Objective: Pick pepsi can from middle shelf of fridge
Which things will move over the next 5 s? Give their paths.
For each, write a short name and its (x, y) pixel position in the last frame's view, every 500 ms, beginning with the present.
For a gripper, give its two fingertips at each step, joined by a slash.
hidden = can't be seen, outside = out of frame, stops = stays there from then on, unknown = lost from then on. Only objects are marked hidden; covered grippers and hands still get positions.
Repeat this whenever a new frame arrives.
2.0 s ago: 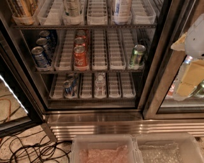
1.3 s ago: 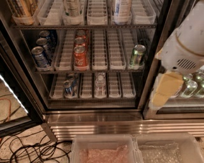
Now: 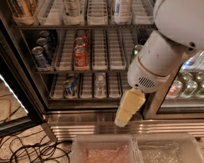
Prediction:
robot gripper with yellow fingers: (119, 125)/(131, 76) (103, 125)/(119, 79) (88, 125)/(107, 83) (74, 124)/(96, 86) (63, 123)/(88, 87) (54, 119)/(81, 87) (48, 112)/(76, 84) (47, 109)/(75, 83) (44, 100)/(73, 78) (41, 91)/(71, 74) (36, 85)/(66, 71)

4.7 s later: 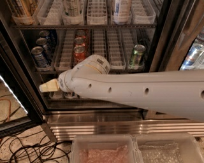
robot gripper with yellow fingers: (40, 89)/(70, 73) (34, 83)/(63, 69) (27, 77)/(57, 66) (25, 76)/(54, 65) (25, 74)/(54, 65) (28, 68)/(54, 62) (29, 65)/(54, 60) (31, 62)/(54, 58) (29, 59)/(52, 56) (28, 57)/(50, 55) (28, 57)/(49, 55)

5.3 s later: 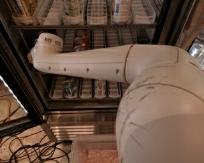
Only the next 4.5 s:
blue Pepsi can: hidden hidden hidden (41, 58) (42, 59) (47, 71) (47, 77) (52, 87) (54, 91) (73, 110)
second blue Pepsi can: hidden hidden hidden (44, 49) (44, 50) (43, 50) (43, 51) (42, 52) (42, 54) (42, 55)
third blue Pepsi can: (48, 41) (48, 41) (48, 41) (48, 41) (47, 42) (47, 42) (47, 43) (46, 43) (46, 45) (46, 45)
robot gripper with yellow fingers: (29, 57)/(49, 55) (30, 57)/(49, 55) (31, 57)/(48, 55) (32, 56)/(48, 55) (31, 54)/(48, 54) (37, 65)/(54, 65) (38, 71)/(55, 71) (43, 80)/(60, 80) (45, 84)/(62, 84) (64, 102)/(81, 103)

